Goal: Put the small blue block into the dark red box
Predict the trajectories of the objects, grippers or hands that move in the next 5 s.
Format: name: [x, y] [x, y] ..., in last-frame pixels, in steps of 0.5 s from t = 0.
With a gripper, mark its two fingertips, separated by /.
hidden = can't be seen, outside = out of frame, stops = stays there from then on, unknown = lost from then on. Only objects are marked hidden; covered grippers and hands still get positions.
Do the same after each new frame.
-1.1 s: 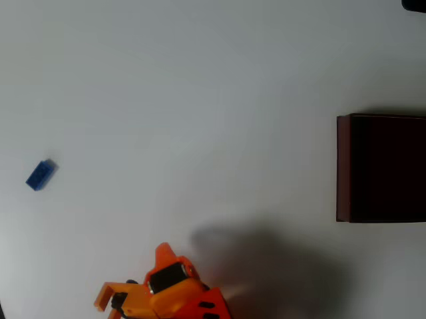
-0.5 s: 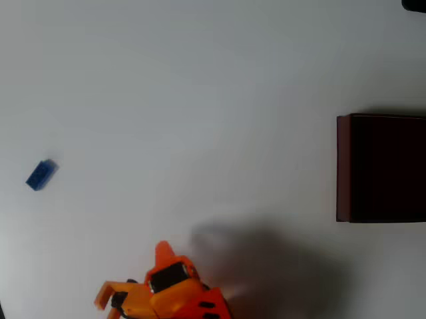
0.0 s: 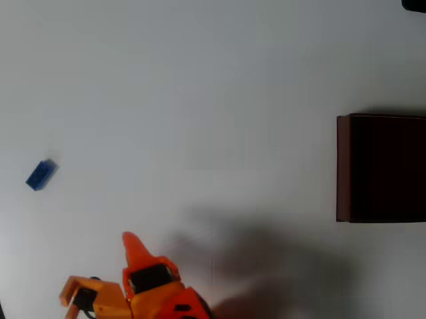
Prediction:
orange robot gripper: [126, 233]/[129, 233] [63, 217]/[68, 217] [63, 201]/[68, 202] [51, 221]/[63, 235] [42, 209]/[42, 237] [33, 196]/[29, 229] [39, 184]/[33, 216] [44, 173]/[36, 203] [48, 166]/[38, 192] [43, 163]/[34, 181] [89, 157]/[85, 171]

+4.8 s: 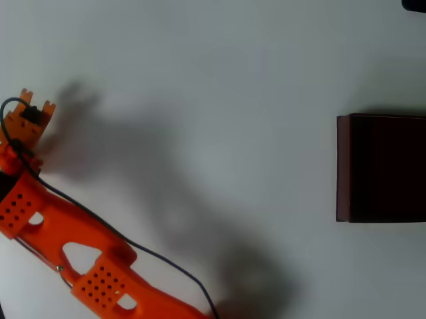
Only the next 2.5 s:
orange robot gripper: [37, 158]/[29, 171] [168, 156]/[168, 171] [298, 164]/[304, 180] [378, 176]/[388, 199] [355, 169]/[365, 186] [256, 198]/[263, 201]

